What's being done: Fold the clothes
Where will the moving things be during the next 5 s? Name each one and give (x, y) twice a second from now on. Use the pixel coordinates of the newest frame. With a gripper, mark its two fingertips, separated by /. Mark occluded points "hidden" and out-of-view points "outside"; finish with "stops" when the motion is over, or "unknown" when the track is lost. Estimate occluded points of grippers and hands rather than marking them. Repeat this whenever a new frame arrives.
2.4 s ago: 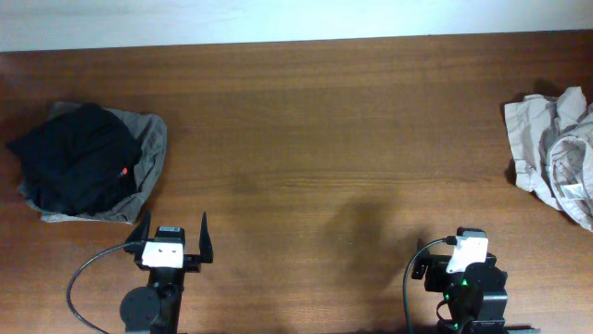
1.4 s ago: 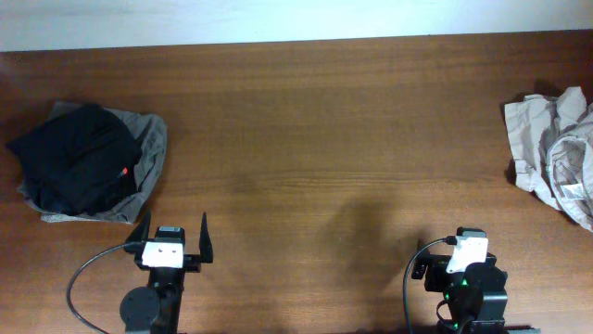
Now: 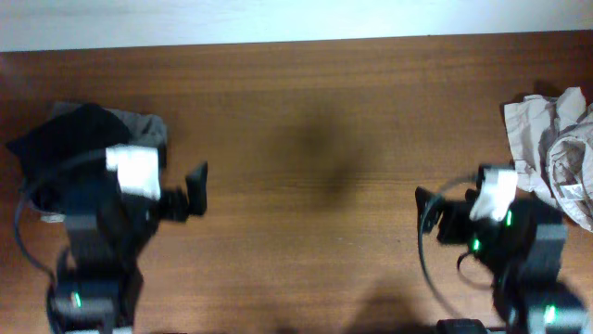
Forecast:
beige shorts: (559, 153) (559, 153) (559, 153) (559, 153) (559, 153) (551, 151) (502, 95) (480, 122) (471, 124) (506, 135) (378, 150)
robot's left gripper: (149, 161)/(204, 169) (169, 129)/(218, 136) (172, 129)/(220, 137) (172, 130)/(220, 138) (172, 130)/(220, 138) (172, 129)/(220, 137) (170, 126)/(219, 134) stops
robot's right gripper: (419, 189)/(466, 191) (447, 141)/(493, 161) (541, 150)/(569, 186) (542, 133)/(569, 160) (548, 145)/(557, 153) (548, 132)/(548, 133) outside (546, 14)/(546, 14) outside (549, 12)/(549, 12) (330, 75)/(335, 72)

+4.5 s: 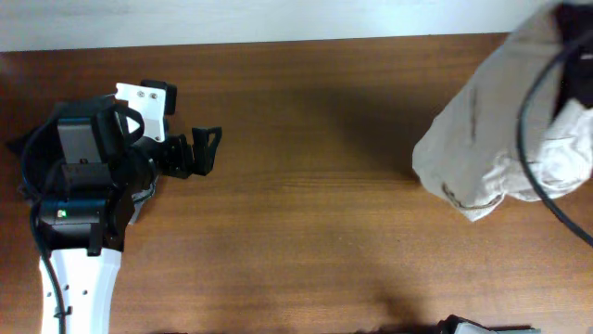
beige shorts: (506, 135) (378, 150) (332, 168) (335, 167) (343, 165) (332, 164) (318, 165) (311, 164) (304, 162) (301, 161) (313, 149)
robot's left gripper: (168, 125)/(218, 133) (168, 124)/(218, 132) (165, 132)/(215, 141) (232, 154)/(270, 180) (275, 179)/(291, 200) (271, 165)/(271, 166) (246, 110)/(247, 111) (238, 106)/(239, 107) (230, 99)/(230, 99) (228, 97)/(229, 98) (219, 94)/(219, 94)
robot's right gripper: (549, 12)/(549, 12) (330, 75)/(335, 72) (308, 113)/(329, 105) (352, 136)/(378, 134) (392, 127)/(418, 131) (398, 126)/(424, 132) (398, 127)/(424, 132) (399, 138)/(429, 144) (396, 142)/(436, 150) (385, 143)/(405, 145) (434, 105)/(435, 105)

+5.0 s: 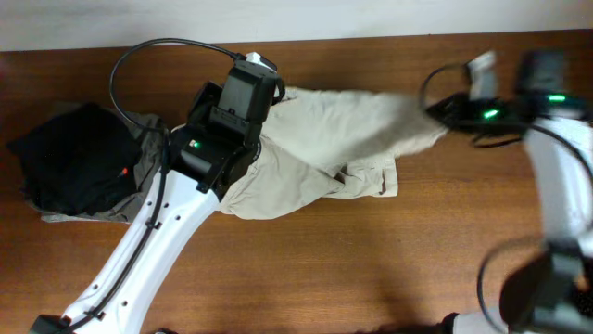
beige shorts: (313, 149) (357, 124) (358, 135) (358, 186) (354, 188) (347, 166) (341, 168) (339, 170) (339, 170) (339, 170) (313, 157)
robot's left gripper: (219, 94)/(219, 94) (201, 75)/(205, 76) (204, 95)/(205, 95) (208, 125)/(210, 125) (219, 109)/(220, 109) (265, 62)/(267, 64) (222, 38)/(264, 55) (208, 64)/(255, 85) (279, 79)/(279, 79) (313, 102)/(313, 102) (265, 108)/(265, 108)
robot's right gripper: (434, 105)/(435, 105) (498, 70)/(499, 70) (522, 77)/(524, 77) (556, 104)/(557, 104) (545, 111)/(546, 111) (494, 86)/(494, 87) (470, 71)/(488, 79) (468, 109)/(500, 127) (428, 113)/(454, 121) (434, 101)/(463, 105) (435, 101)/(464, 105)

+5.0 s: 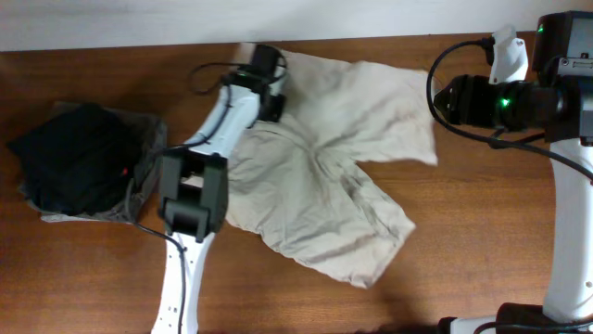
beige shorts: (313, 157) (289, 149) (274, 145) (274, 145) (276, 144) (281, 143) (286, 142) (288, 141) stops
robot's left gripper: (265, 108)/(265, 108) (217, 113)/(217, 113) (218, 108)/(222, 108) (236, 136)/(240, 136) (234, 172)/(238, 173) stops
robot's right gripper: (435, 101)/(464, 105) (421, 118)/(454, 125) (376, 181)/(407, 189) (366, 180)/(390, 188) (369, 173)/(383, 180) (374, 172)/(375, 172) (409, 144)/(418, 150) (394, 171)/(414, 183) (379, 211)/(401, 217) (381, 227)/(394, 230) (389, 239)/(389, 239)

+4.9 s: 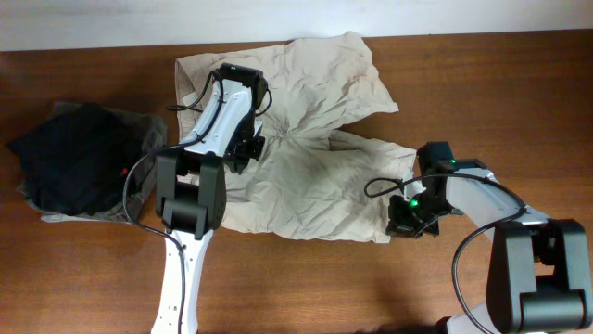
beige shorts: (288, 142) (300, 156) (307, 159) (314, 162) (321, 162) stops
robot's left gripper: (236, 170)/(240, 171) (236, 170)/(240, 171) (233, 168)/(237, 169) (186, 113)/(197, 114) (159, 99)/(172, 100) (126, 108)/(147, 109) (129, 163)/(185, 159) (213, 238)/(252, 231) (226, 258)/(259, 248) (225, 250)/(251, 242) (236, 252)/(236, 252)
robot's right gripper: (388, 234)/(388, 234) (410, 266)/(411, 266) (424, 261)/(424, 261) (450, 257)/(451, 257) (436, 232)/(450, 241) (425, 206)/(446, 218) (424, 205)/(448, 218) (423, 214)/(447, 228) (424, 216)/(449, 231) (425, 217)/(450, 232) (430, 219)/(463, 239)

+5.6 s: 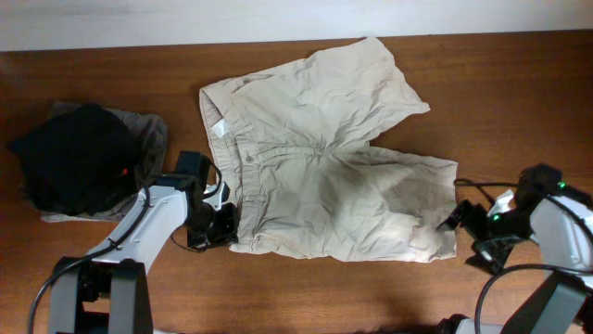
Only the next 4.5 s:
beige shorts: (322, 161) (322, 161) (322, 161) (323, 159) (326, 157) (325, 167) (305, 175) (298, 172) (296, 169) (290, 164)
robot's left gripper: (235, 240)/(235, 240) (235, 240)/(235, 240) (235, 239)/(235, 239) (231, 230)/(231, 230) (202, 204)/(202, 204) (190, 211)/(190, 211) (189, 202)/(189, 202) (196, 176)/(196, 176) (177, 165)/(193, 166) (183, 148)/(191, 149)
robot's right gripper: (437, 231)/(465, 262) (424, 250)/(442, 272) (435, 254)/(435, 255) (450, 239)/(451, 239) (485, 211)/(486, 211) (491, 183)/(492, 183) (437, 142)/(437, 143) (413, 106)/(414, 107) (385, 90)/(406, 99) (395, 136)/(395, 136)

